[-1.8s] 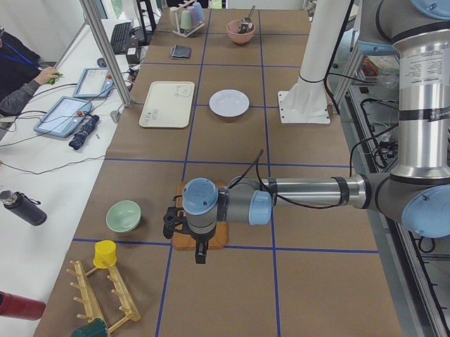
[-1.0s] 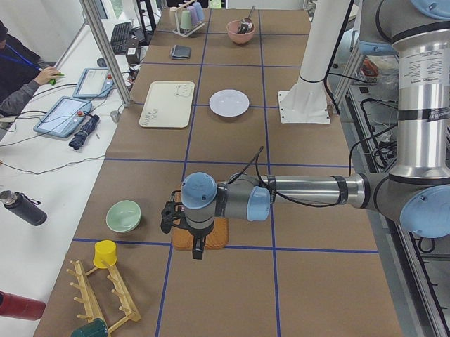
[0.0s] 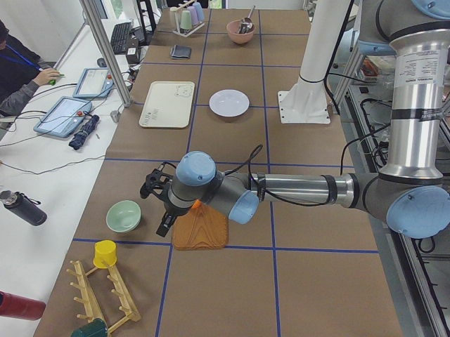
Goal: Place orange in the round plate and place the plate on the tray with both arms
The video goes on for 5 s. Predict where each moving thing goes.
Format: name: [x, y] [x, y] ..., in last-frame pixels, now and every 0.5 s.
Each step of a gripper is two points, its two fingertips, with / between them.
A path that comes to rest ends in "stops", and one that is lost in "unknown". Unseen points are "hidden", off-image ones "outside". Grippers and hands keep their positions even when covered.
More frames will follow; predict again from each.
orange: [194, 201] [194, 201] [194, 201] [194, 200] [194, 200] [195, 199] [192, 177] [189, 154] [201, 134] [213, 114] [224, 97]
robot's left gripper: [163, 231]/[176, 208] [160, 224]/[174, 203] [175, 208]/[183, 188] [186, 203]/[192, 185] [186, 206]/[192, 189] [189, 206]/[194, 191] [189, 198]/[194, 185] [186, 164]/[189, 152] [200, 128]/[200, 118] [219, 107]/[217, 99] [225, 104]/[223, 97]
robot's right gripper: [206, 1]/outside [204, 12]/[201, 6] [206, 35]/[206, 30] [209, 41]/[210, 36] [210, 42]/[210, 36] [209, 42]/[210, 37] [209, 42]/[210, 37] [209, 42]/[210, 38] [206, 42]/[210, 41] [207, 41]/[212, 43] [209, 42]/[214, 44]

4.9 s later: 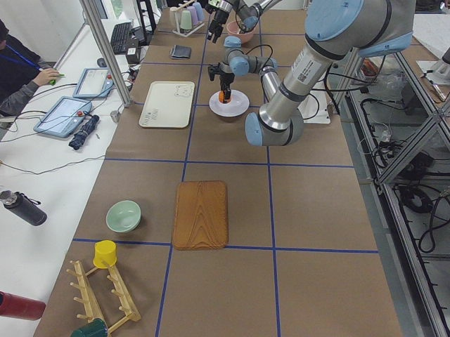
robot's left gripper: [225, 104]/[222, 97] [227, 107]/[225, 100] [228, 104]/[226, 94] [215, 106]/[216, 95] [193, 134]/[198, 121] [173, 181]/[183, 164] [177, 246]/[187, 220] [190, 267]/[200, 238] stops
robot's right gripper: [209, 41]/[214, 44] [210, 42]/[214, 45] [211, 43]/[215, 46] [211, 45]/[216, 49] [221, 55]/[226, 59] [230, 64]/[235, 68] [240, 71]/[245, 75] [245, 82]/[250, 86] [246, 91]/[250, 93] [244, 95]/[247, 97] [238, 97]/[241, 98]

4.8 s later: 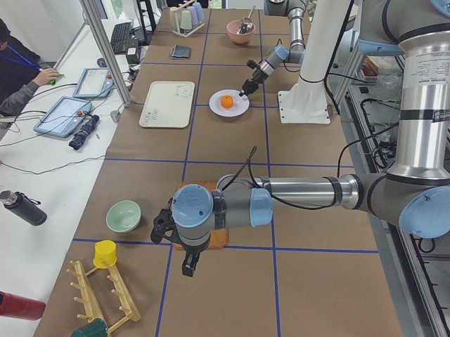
orange: [226, 102] [225, 103] [224, 103] [220, 104] [216, 104] [209, 102] [198, 97] [187, 93] [174, 96] [160, 99] [157, 100]
white round plate: [229, 103] [228, 104] [226, 105] [224, 103] [222, 102] [215, 99] [205, 94] [193, 91] [180, 94] [166, 97] [163, 99]
robot's left gripper: [192, 268]/[201, 239] [192, 268]/[201, 239] [192, 268]/[201, 239] [192, 268]/[201, 239] [193, 268]/[202, 239] [195, 257]/[199, 228] [200, 248]/[201, 219] [204, 252]/[206, 224] stops
robot's right gripper: [240, 97]/[244, 98] [236, 98]/[239, 99] [235, 100]/[237, 100] [234, 99]/[235, 100] [232, 96]/[232, 96] [228, 89]/[229, 89] [221, 82]/[222, 82] [202, 85]/[202, 86] [178, 90]/[179, 90] [174, 92]/[175, 92] [182, 92]/[188, 96]

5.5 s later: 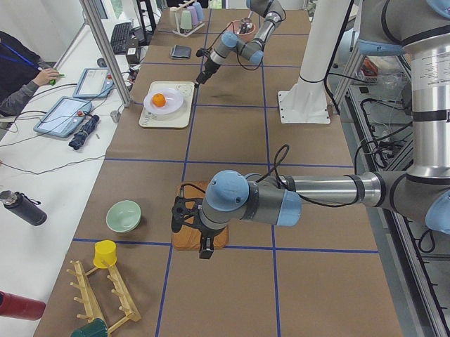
robot's left gripper: [202, 251]/[205, 222] [205, 249]/[209, 223] [207, 246]/[214, 222] [207, 246]/[215, 222] [208, 247]/[216, 223] [208, 247]/[216, 223] [208, 248]/[216, 224] [209, 248]/[217, 224] [210, 249]/[217, 225] [212, 251]/[219, 226] [213, 251]/[219, 226]
robot's right gripper: [196, 88]/[202, 85] [198, 63]/[199, 55] [197, 29]/[195, 22] [208, 9]/[205, 2] [221, 8]/[219, 2] stops

